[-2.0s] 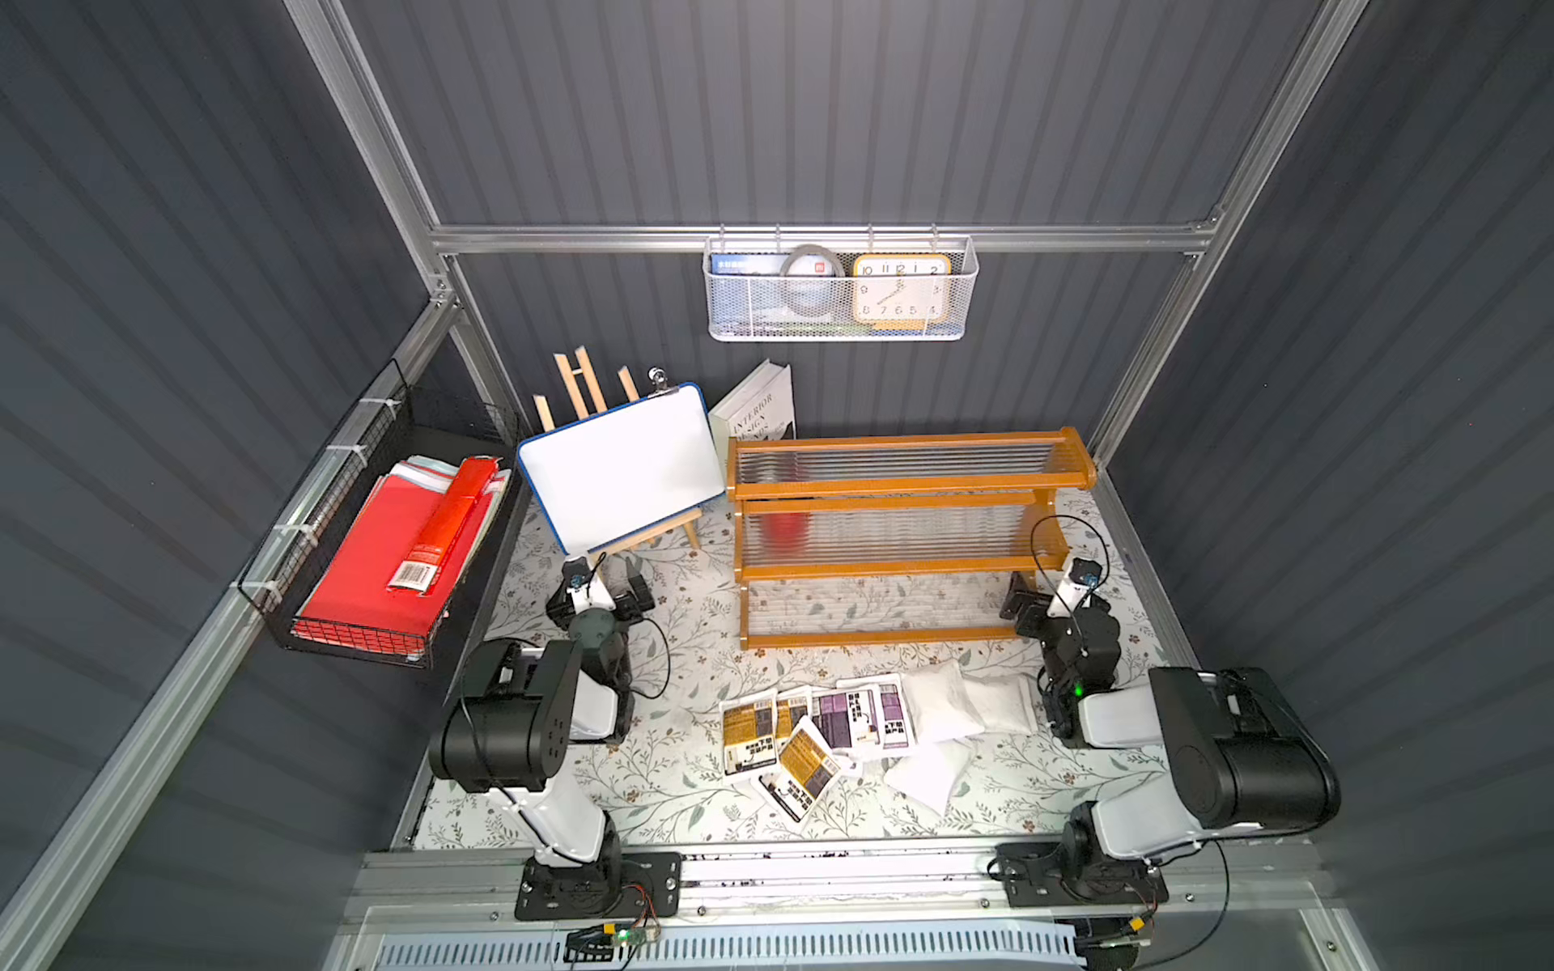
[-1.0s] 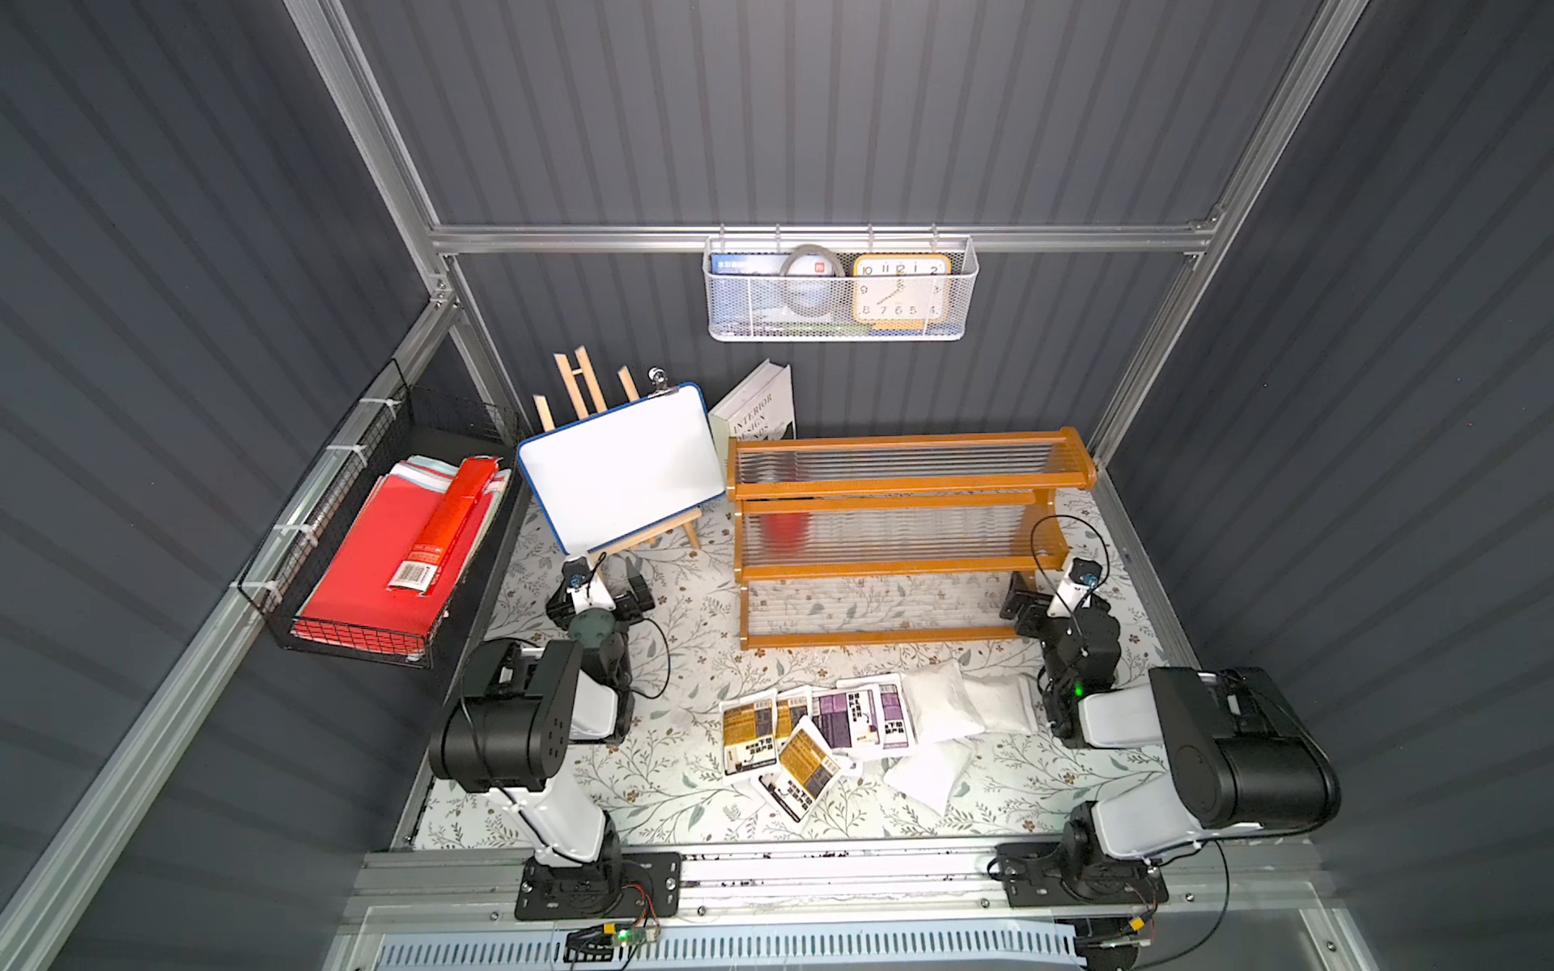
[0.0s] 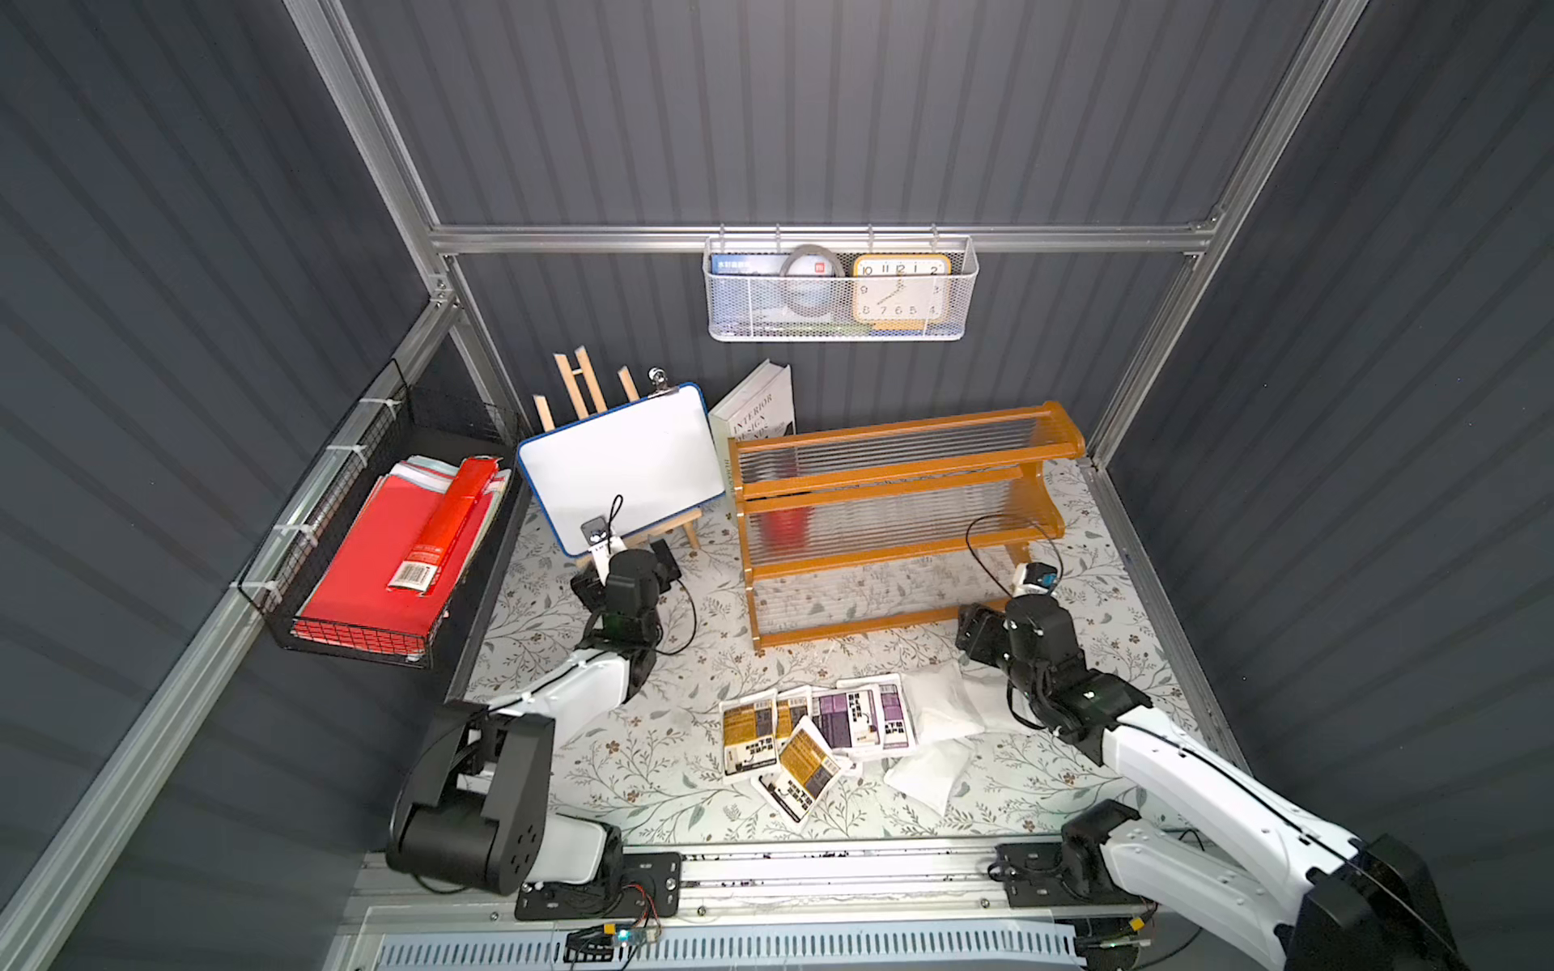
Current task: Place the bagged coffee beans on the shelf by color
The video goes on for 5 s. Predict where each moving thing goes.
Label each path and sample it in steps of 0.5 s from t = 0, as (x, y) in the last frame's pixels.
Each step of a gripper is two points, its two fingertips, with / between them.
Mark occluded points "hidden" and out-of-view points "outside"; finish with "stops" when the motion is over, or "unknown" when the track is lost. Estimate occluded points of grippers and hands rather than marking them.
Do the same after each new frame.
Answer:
wooden tiered shelf: (901, 519) (901, 519) (901, 519) (891, 517) (869, 517) stops
yellow coffee bag: (804, 767) (804, 767) (804, 767) (804, 767) (804, 767) (804, 767) (804, 767) (809, 742) (816, 713) (819, 682) (815, 648)
robot's left gripper: (595, 564)/(651, 538) (700, 609)/(756, 599) (719, 632)/(771, 621) (695, 628)/(748, 609) (669, 628)/(720, 602) (661, 629)/(718, 606) (726, 653)/(785, 654) (730, 652)/(789, 654) (772, 635)/(827, 652) (786, 632)/(825, 658) (807, 650)/(820, 662)
robot's right gripper: (962, 608)/(1003, 622) (925, 598)/(963, 613) (920, 600)/(957, 615) (913, 606)/(950, 619) (888, 625)/(926, 634) (828, 698)/(859, 686) (807, 744)/(827, 728) (812, 753)/(813, 752) (835, 711)/(836, 710) (838, 668)/(838, 668) (826, 631)/(827, 631)

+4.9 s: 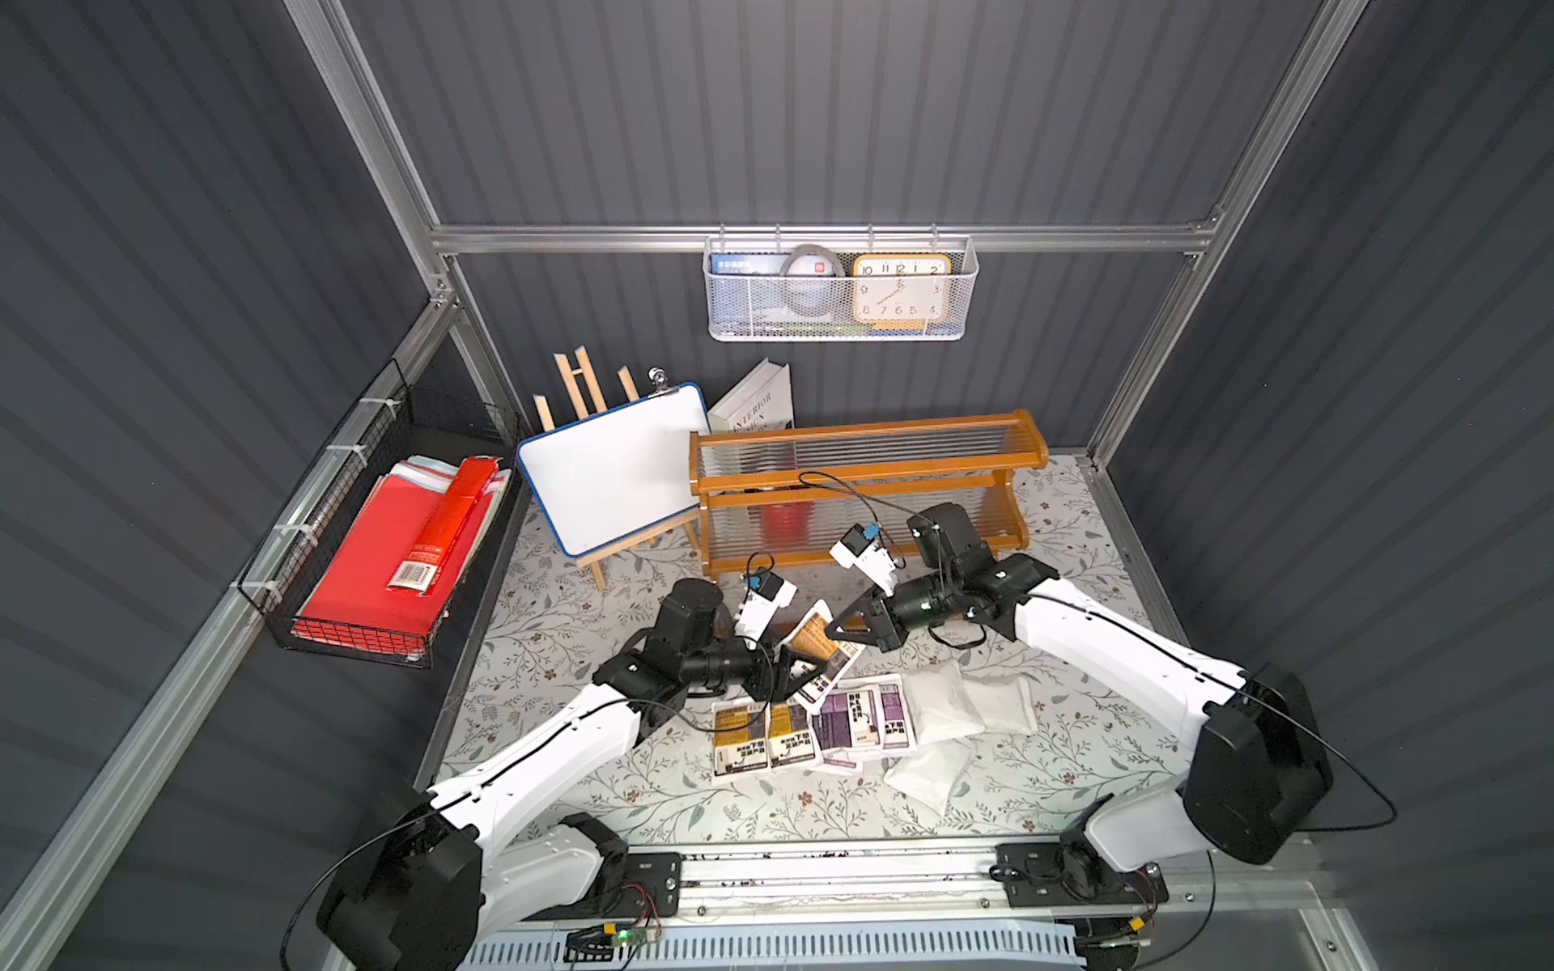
yellow coffee bag: (816, 653) (810, 628) (810, 588) (782, 521) (752, 491) (749, 491) (749, 491) (746, 470) (745, 438) (753, 447) (758, 452)
robot's left gripper: (802, 647)/(825, 666) (809, 650)/(812, 653) (804, 587)/(808, 588) (774, 524)/(778, 524) (752, 497)/(755, 496) (750, 499)/(753, 497) (756, 501)/(759, 500) (711, 502)/(726, 493) (648, 531)/(666, 517) (653, 586)/(672, 573) (674, 604)/(693, 595)
robot's right gripper: (828, 634)/(828, 633) (827, 626)/(840, 615) (825, 598)/(853, 593) (806, 553)/(825, 551) (817, 530)/(834, 530) (798, 521)/(815, 521) (777, 513)/(785, 512) (773, 499)/(776, 499) (766, 427)/(770, 428) (772, 451)/(776, 452) (769, 450)/(791, 454)

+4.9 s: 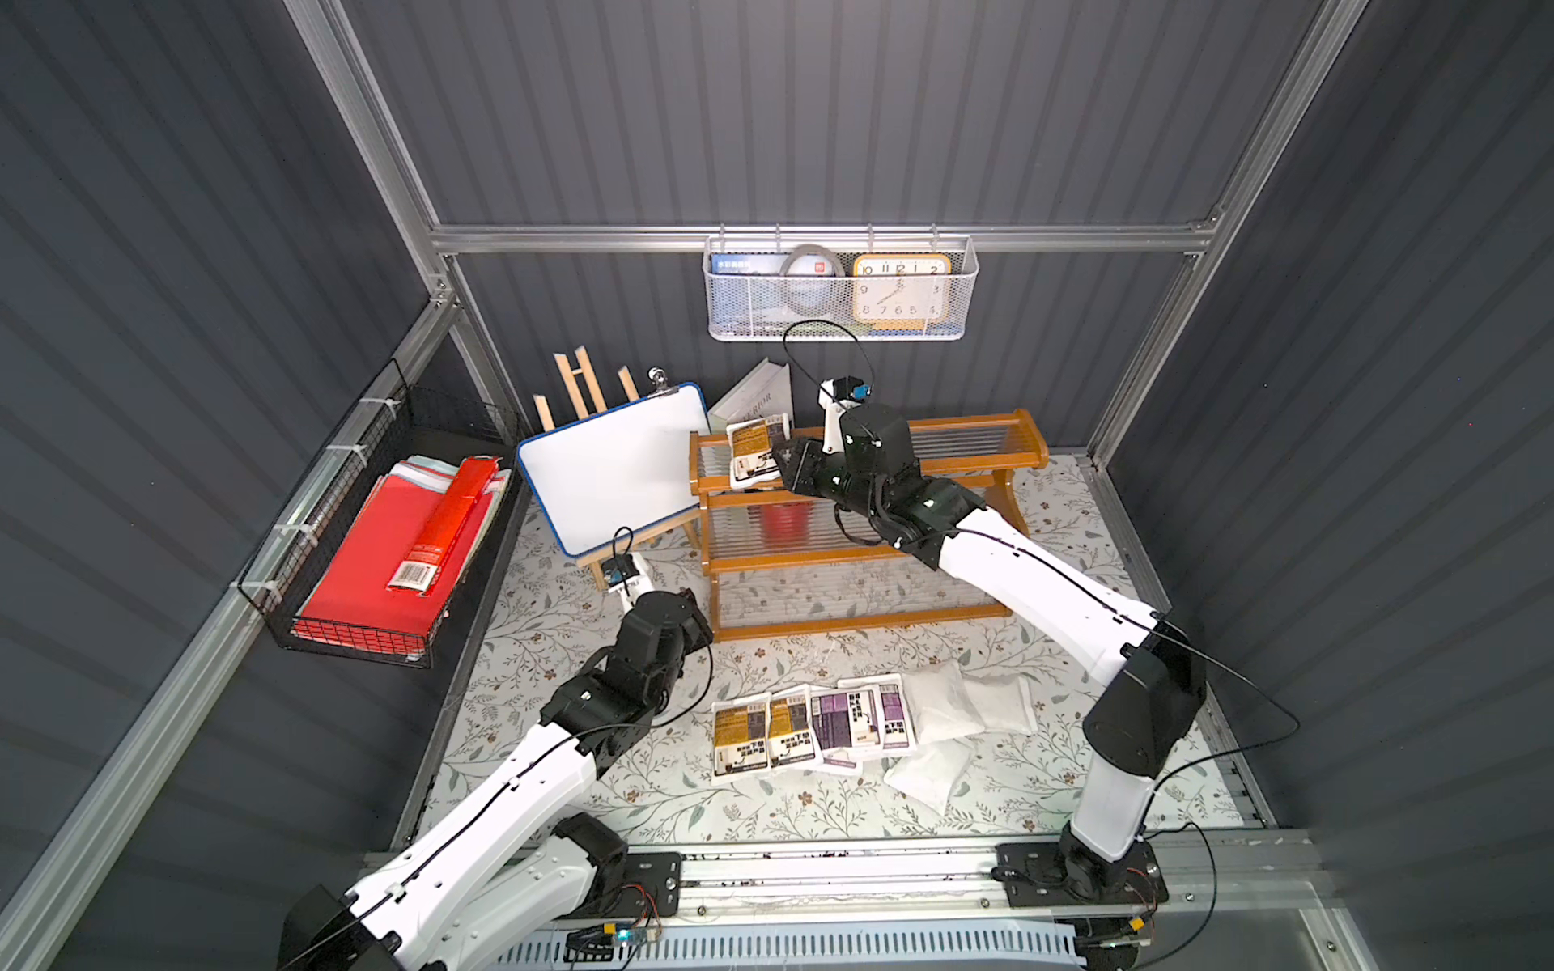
yellow coffee bag: (743, 736) (743, 736) (743, 736) (745, 735) (747, 733) (748, 733) (748, 733) (743, 733) (753, 733) (804, 682) (844, 516)
robot's left gripper: (672, 603)/(692, 593) (683, 617)/(703, 609) (709, 657)/(711, 657) (732, 706)/(733, 706) (760, 712)/(761, 712) (755, 688)/(756, 687) (741, 686)/(742, 686) (745, 686)/(746, 686) (744, 685)/(745, 685) (729, 645)/(753, 638) (726, 654)/(749, 647)
robot's right gripper: (771, 449)/(788, 452) (787, 466)/(828, 470) (790, 609)/(824, 597) (768, 720)/(793, 706) (767, 752)/(790, 740) (771, 748)/(793, 737) (763, 753)/(784, 745) (753, 756)/(771, 748) (766, 745)/(767, 745) (823, 701)/(823, 701) (870, 514)/(871, 513)

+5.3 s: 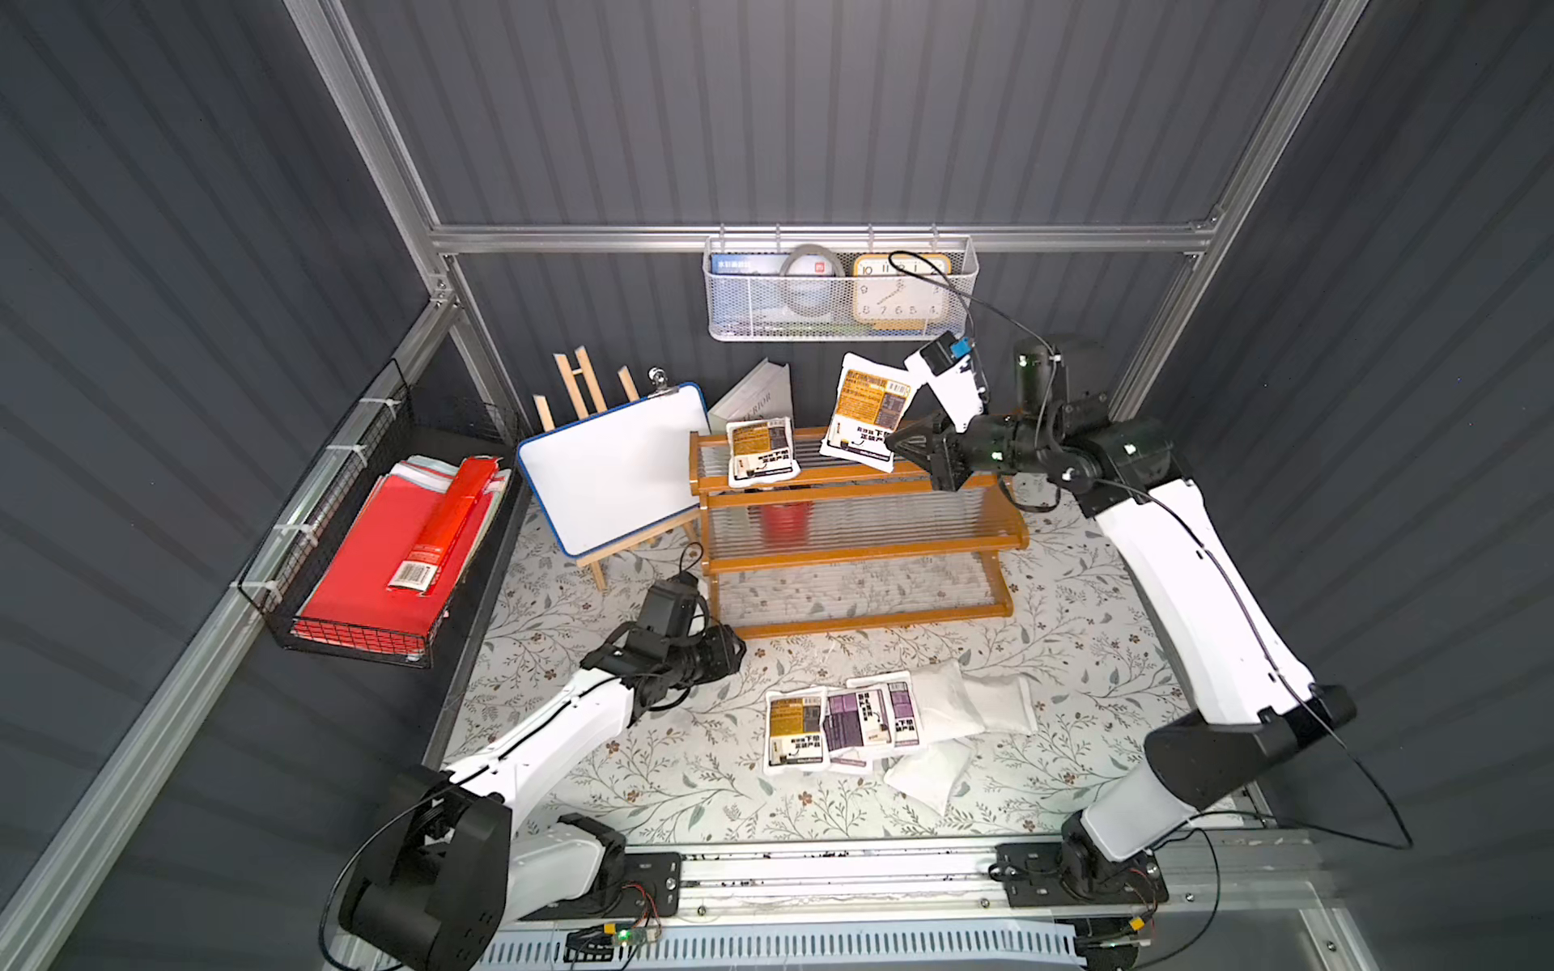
yellow coffee bag: (867, 413) (861, 415) (857, 438) stops
yellow coffee bag: (796, 731) (796, 731) (796, 731) (796, 731) (796, 731) (802, 731) (810, 731) (816, 732) (817, 730) (839, 660) (899, 522)
robot's left gripper: (721, 654)/(745, 648) (715, 656)/(739, 649) (714, 658)/(739, 651) (714, 660)/(739, 654) (731, 675)/(752, 671) (766, 715)/(787, 715) (791, 713)/(805, 713) (795, 713)/(806, 713) (796, 711)/(809, 711) (764, 640)/(791, 638) (742, 625)/(770, 620)
robot's right gripper: (886, 443)/(887, 442) (877, 440)/(878, 439) (873, 462)/(874, 462) (885, 448)/(909, 437) (854, 607)/(875, 590) (810, 730)/(830, 718) (818, 747)/(838, 736) (838, 759)/(860, 750) (826, 752)/(827, 752) (848, 682)/(849, 681) (913, 535)/(914, 534)

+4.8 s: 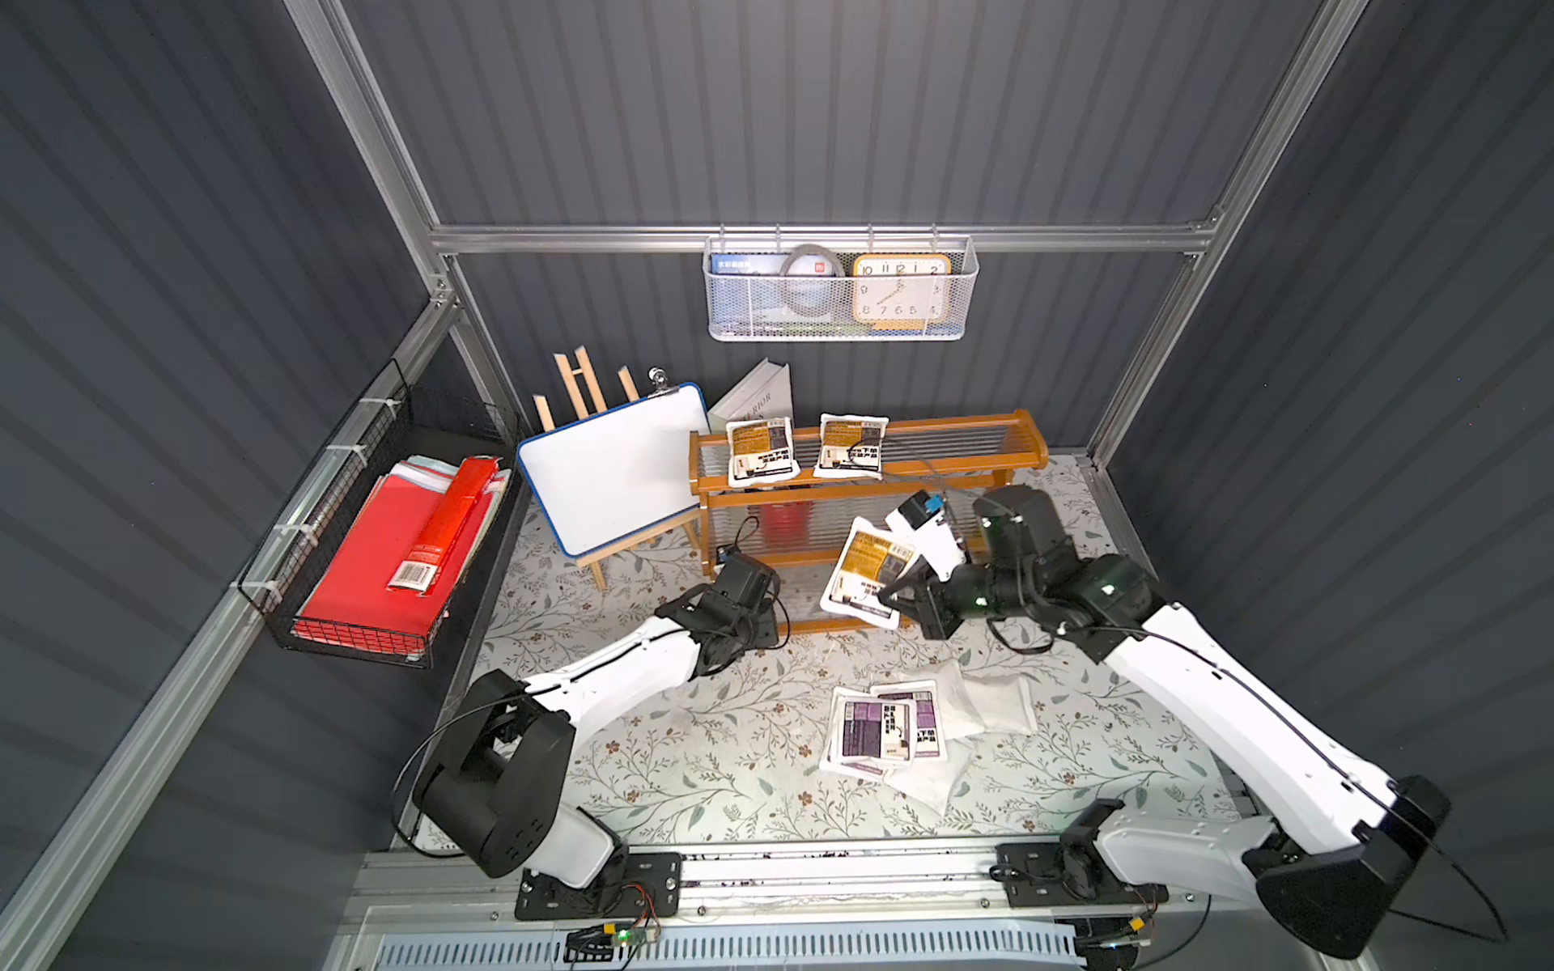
yellow coffee bag: (869, 573) (959, 420) (972, 398) (954, 419) (951, 427) stops
purple coffee bag: (872, 731) (872, 731) (872, 731) (872, 731) (872, 731) (872, 731) (872, 731) (872, 731) (872, 731) (877, 733) (896, 660)
robot's left gripper: (743, 625)/(771, 621) (739, 627)/(767, 621) (737, 628)/(766, 622) (735, 629)/(763, 623) (733, 631)/(761, 625) (733, 631)/(761, 625) (749, 632)/(777, 632) (802, 681)/(811, 682) (830, 709)/(831, 709) (840, 713)/(841, 713) (816, 686)/(826, 688)
robot's right gripper: (881, 596)/(882, 596) (964, 451)/(966, 450) (972, 425)/(973, 424) (951, 440)/(952, 440) (952, 452)/(953, 452) (961, 445)/(988, 440) (980, 533)/(1008, 529) (900, 698)/(923, 700) (906, 732)/(930, 739) (892, 727)/(906, 733) (897, 695)/(898, 695)

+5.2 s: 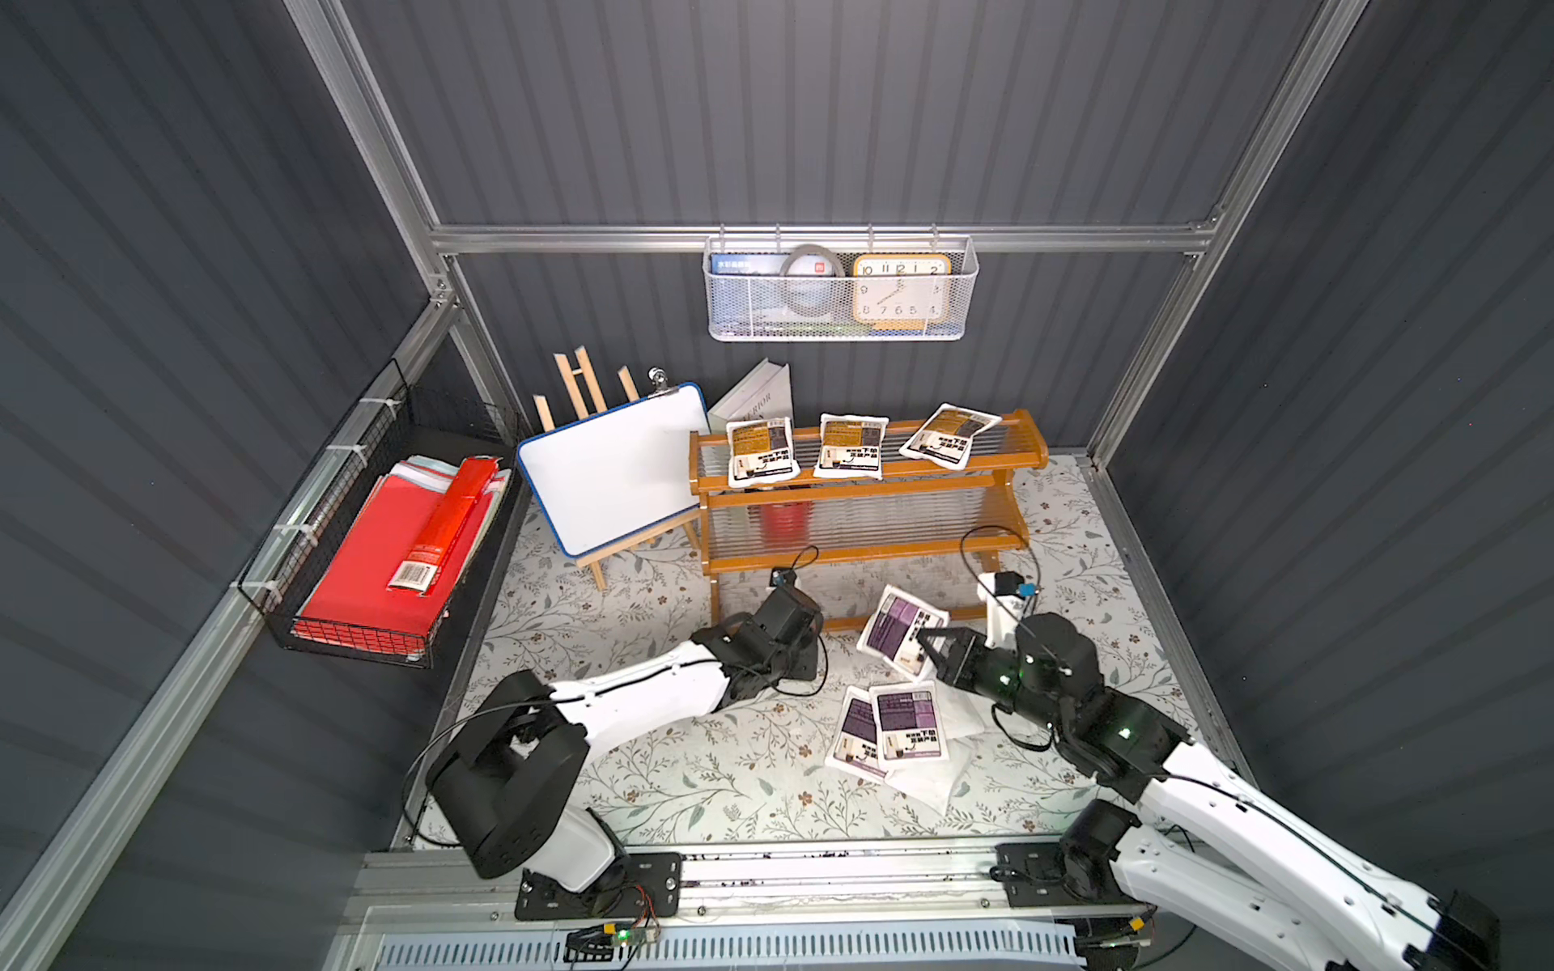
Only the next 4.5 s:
purple coffee bag: (903, 631) (971, 563) (981, 527) (957, 501) (954, 519) (969, 535) (961, 532) (941, 520) stops
robot's left gripper: (790, 645)/(811, 647) (756, 631)/(779, 627) stops
robot's right gripper: (921, 633)/(922, 634) (987, 571)/(987, 572) (994, 536)/(994, 537) (968, 503)/(968, 504) (974, 499)/(976, 524) (991, 546)/(1000, 570) (957, 517)/(966, 536) (936, 509)/(945, 535) (932, 512)/(942, 541) (927, 514)/(940, 547)

